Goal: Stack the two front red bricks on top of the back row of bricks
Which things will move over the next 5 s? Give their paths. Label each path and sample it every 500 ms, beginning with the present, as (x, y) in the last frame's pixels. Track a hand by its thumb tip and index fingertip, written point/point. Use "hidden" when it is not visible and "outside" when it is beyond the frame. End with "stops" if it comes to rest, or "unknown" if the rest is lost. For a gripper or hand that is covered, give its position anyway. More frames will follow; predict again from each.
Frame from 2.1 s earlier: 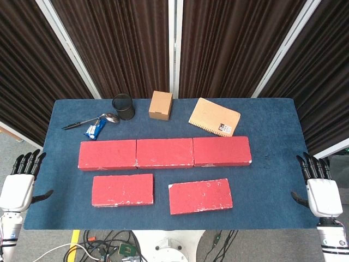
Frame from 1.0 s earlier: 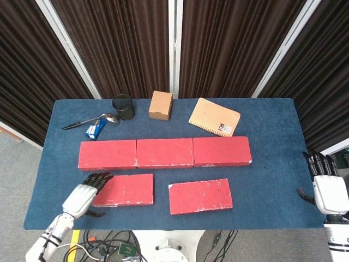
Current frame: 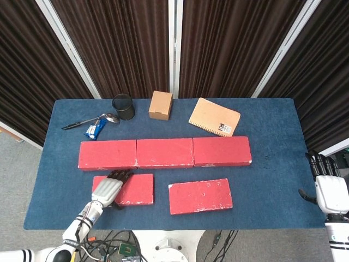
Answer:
red brick: (123, 190) (122, 191) (125, 190) (121, 171) (124, 156) (131, 149) stops
left robot hand: (121, 208)/(134, 174) (120, 208)/(131, 174) (123, 207)/(133, 173) (120, 189)/(129, 154) (124, 172)/(134, 138) (130, 165)/(140, 132) (131, 165)/(142, 134) stops

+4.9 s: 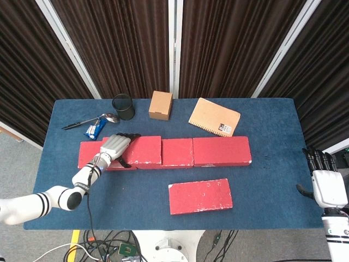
left robot hand: (131, 167)/(141, 135) (131, 167)/(141, 135) (131, 167)/(142, 134) (118, 167)/(127, 133) (86, 173)/(87, 135) (73, 178)/(70, 139) (71, 180)/(67, 142) (68, 180)/(64, 142) (67, 181)/(63, 142) stops
right robot hand: (296, 185)/(302, 148) (297, 185)/(303, 148) (297, 185)/(303, 148) (286, 188)/(287, 152) (260, 197)/(248, 162) (232, 209)/(211, 179) (218, 211)/(196, 180) (210, 210)/(191, 177) (207, 210)/(189, 177) stops

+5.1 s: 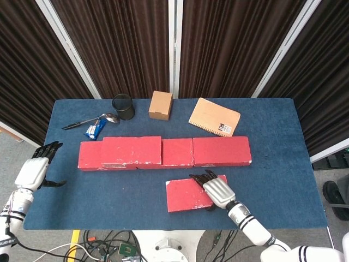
red brick with chipped corner: (198, 193) (208, 169) (215, 143) (206, 145) (200, 149) (197, 150) (194, 150) (193, 151) stops
right robot hand: (207, 209)/(190, 175) (217, 186)/(200, 150) (222, 160)/(207, 125) (213, 161)/(199, 127) (208, 163)/(194, 131) (204, 164)/(190, 131) (202, 164)/(188, 131) (200, 164)/(186, 132) (199, 164)/(185, 132) stops

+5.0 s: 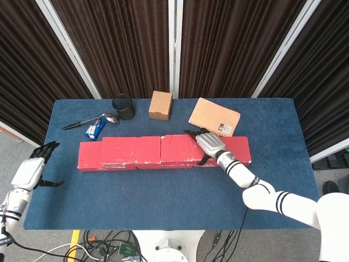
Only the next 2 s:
left robot hand: (64, 181)/(59, 143) (64, 181)/(59, 143) (63, 181)/(58, 143) (63, 181)/(58, 143) (59, 181)/(52, 142)
right robot hand: (197, 164)/(184, 131) (197, 165)/(183, 132) (197, 165)/(183, 133) (198, 165)/(184, 133) (222, 162)/(209, 126)

